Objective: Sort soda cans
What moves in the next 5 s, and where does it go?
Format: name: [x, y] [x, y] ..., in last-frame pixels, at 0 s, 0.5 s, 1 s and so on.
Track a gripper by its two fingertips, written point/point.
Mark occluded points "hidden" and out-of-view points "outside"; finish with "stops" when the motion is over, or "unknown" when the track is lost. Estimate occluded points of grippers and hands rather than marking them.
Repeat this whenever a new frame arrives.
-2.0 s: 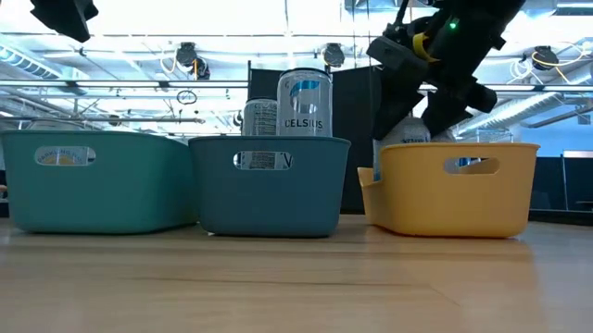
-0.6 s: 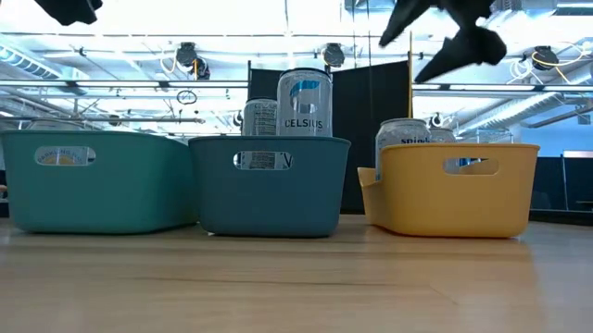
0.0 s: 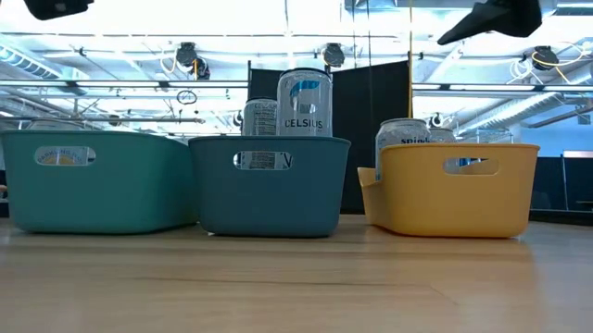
robot's left gripper: outside [59, 83]/[68, 54] [45, 95]/[71, 80] [51, 97]/[78, 85] [57, 98]/[88, 85] [61, 105]/[89, 97] [56, 115]/[88, 107] [55, 129]/[86, 122] [56, 138]/[83, 139] [32, 146]/[61, 150] [35, 148]/[62, 152]

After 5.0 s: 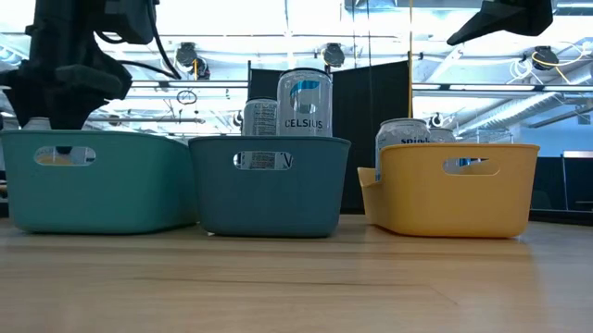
blue and white Spindrift lemon can: [57, 170] [66, 145] [141, 58] hidden hidden [357, 44] [350, 121] [352, 142] [366, 147] stops
robot's left gripper: [35, 148]/[62, 152] [50, 127]/[77, 127] [122, 58]/[143, 31] outside outside [334, 13]/outside [307, 115]/[346, 80] [304, 120]/[369, 80] [339, 109]/[415, 58] [343, 52]/outside outside
robot's right gripper: outside/[447, 43] outside/[448, 43] outside/[448, 43] outside/[448, 42] outside/[449, 42] outside/[449, 42] outside/[449, 44] outside/[458, 48] outside/[468, 44] outside/[494, 46] outside/[512, 62]

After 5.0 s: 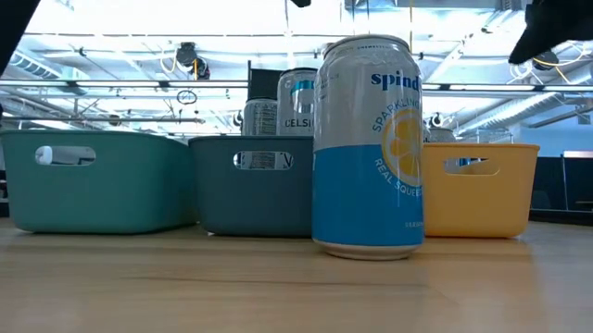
blue and white Spindrift lemon can: [368, 147] [368, 147] [368, 147] [368, 147] [368, 147] [367, 147] [375, 53] [413, 54] [458, 85] [475, 125] [470, 155]
robot's left gripper: outside outside [231, 22]/outside [179, 34]/outside [171, 40]/outside [169, 42]/[147, 4] [170, 42]/[147, 3] [171, 41]/[149, 2] [172, 42]/[152, 5] [175, 38]/outside [175, 38]/outside
robot's right gripper: outside/[512, 62] [520, 0]/[503, 99] outside/[441, 39] [392, 1]/[389, 58] [347, 43]/[347, 97] [346, 81]/[345, 120] outside/[352, 46] outside/[425, 11] [439, 41]/[465, 65] [444, 94]/[476, 110] [437, 130]/[466, 139]

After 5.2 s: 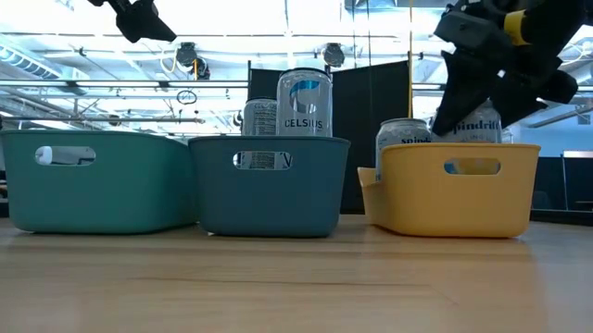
robot's right gripper: [436, 131]/[465, 140] [437, 137]/[469, 145] [440, 118]/[471, 128] [456, 55]/[487, 79] [446, 8]/[471, 48] outside/[510, 51] outside outside outside outside outside

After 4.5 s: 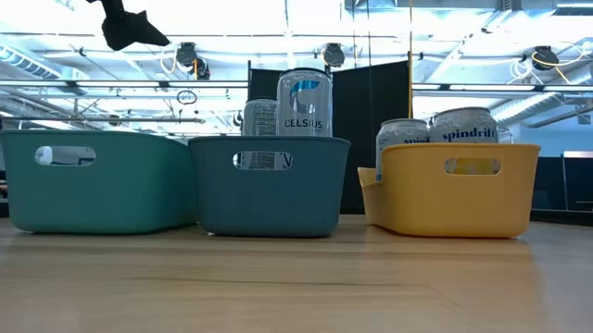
blue and white Spindrift lemon can: hidden hidden hidden [479, 32] [439, 73] [414, 106] [411, 127] [410, 133] [411, 151] [413, 165] [414, 166]
robot's right gripper: outside outside outside outside/[479, 11] [411, 31]/[444, 49] [402, 65]/[439, 75] [394, 96]/[430, 105] [399, 96]/[424, 107] [400, 95]/[422, 108] [399, 93]/[423, 108] [388, 63]/[419, 82]

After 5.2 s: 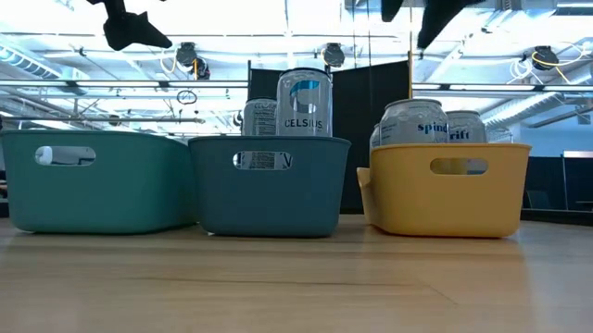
robot's left gripper: [171, 45]/outside [172, 44]/outside [188, 38]/outside [195, 48]/[205, 15] [200, 39]/[214, 7] [200, 40]/[214, 7] [198, 43]/[212, 12] stops
robot's right gripper: [388, 25]/[420, 49] [463, 49]/[506, 62] [449, 57]/[488, 74] [469, 71]/[503, 80] [428, 103]/[455, 110] [413, 117]/[437, 125] [413, 129]/[438, 135] [411, 148]/[436, 151] [413, 147]/[431, 150] [424, 132]/[443, 137] [410, 76]/[426, 87]

